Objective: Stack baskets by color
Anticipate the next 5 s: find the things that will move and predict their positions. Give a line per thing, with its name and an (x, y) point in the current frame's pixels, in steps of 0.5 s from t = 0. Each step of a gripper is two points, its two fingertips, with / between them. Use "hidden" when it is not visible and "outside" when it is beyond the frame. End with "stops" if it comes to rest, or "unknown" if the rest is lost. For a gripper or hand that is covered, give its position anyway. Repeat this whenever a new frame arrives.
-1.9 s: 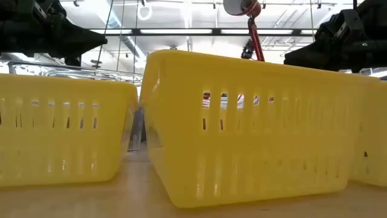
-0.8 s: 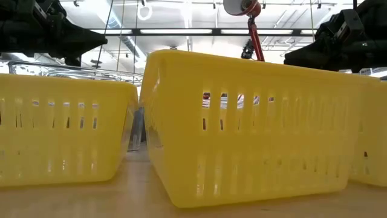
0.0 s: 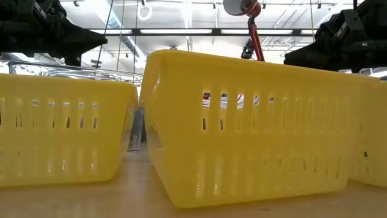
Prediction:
robot's right gripper: (284, 54)/(282, 59) (283, 33)/(282, 39) (280, 43)/(278, 49) (274, 36)/(271, 41) (311, 15)/(303, 22) (321, 4)/(309, 14) outside/(292, 10) (294, 3)/(256, 34) outside/(361, 60) outside/(378, 73) outside

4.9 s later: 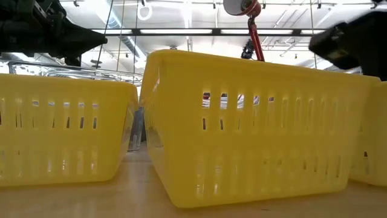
yellow slotted basket: (376, 130) (375, 128) (366, 92) (316, 43) (258, 17) (245, 46) (257, 76) (263, 89) (269, 102) (272, 107) (272, 107)
yellow slotted basket: (256, 127) (254, 127) (252, 127) (252, 127) (252, 127) (254, 126) (259, 126) (263, 127) (268, 128) stops
robot's right gripper: outside/(383, 117) outside outside outside outside outside (272, 45)/(271, 46) (305, 46)/(291, 52) outside/(269, 28) outside outside

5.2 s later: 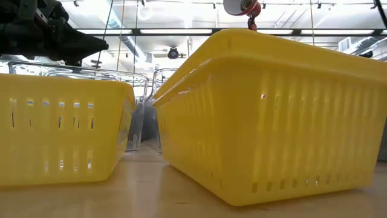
yellow slotted basket: (58, 130) (58, 130) (58, 130) (59, 125) (60, 120) (62, 98) (109, 33) (208, 25) (264, 49) (277, 83) (279, 89)
robot's right gripper: outside outside outside/(22, 47) outside/(33, 93) (9, 98)/(30, 100) (19, 46)/(21, 48) outside outside outside (316, 24)/(293, 36) outside

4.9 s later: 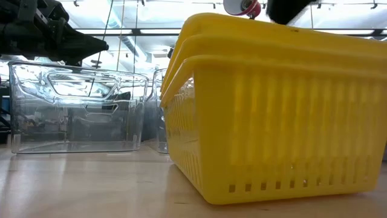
robot's left gripper: (107, 47)/(106, 45) (107, 47)/(106, 45) (107, 47)/(106, 45) (107, 40)/(107, 38) (105, 17)/(104, 13) (76, 40)/(68, 30) (70, 55)/(63, 48) (69, 68)/(60, 67) (56, 89)/(49, 91) (48, 61)/(42, 61) (56, 65)/(53, 64)
robot's right gripper: outside/(270, 9) outside outside outside outside outside outside outside outside outside outside

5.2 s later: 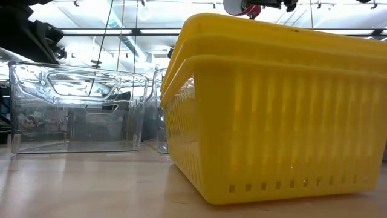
clear plastic bin: (78, 108) (78, 108) (78, 108) (78, 108) (78, 108) (78, 108) (78, 108) (78, 108) (71, 101) (72, 87) (146, 63)
robot's left gripper: (55, 65)/(52, 64) (53, 78)/(44, 76) (56, 76)/(41, 74) (66, 83)/(56, 79) (71, 75)/(62, 67) (82, 71)/(74, 68) (88, 55)/(81, 46) (80, 96)/(71, 94) (82, 112)/(80, 112) (63, 73)/(63, 73) outside
robot's right gripper: outside outside outside/(244, 0) (239, 5)/(242, 7) (239, 5)/(242, 7) (240, 1)/(242, 3) outside outside outside outside outside

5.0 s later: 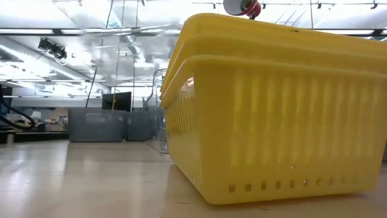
clear plastic bin: (143, 64) (194, 52) (197, 70) (195, 84) (195, 95) stops
clear plastic bin: (209, 111) (209, 111) (205, 111) (195, 111) stops
robot's left gripper: outside (202, 12)/(202, 12) (195, 47)/(196, 47) (189, 55)/(193, 48) (179, 54)/(179, 52) (240, 40)/(244, 37) (246, 33)/(250, 27) (219, 19)/(221, 14) outside outside (168, 5)/(167, 3)
robot's right gripper: outside outside outside outside outside (331, 14)/(325, 20) (344, 74)/(333, 77) (325, 82)/(312, 81) (318, 101)/(310, 100) (311, 84)/(311, 84) (285, 8)/(285, 8)

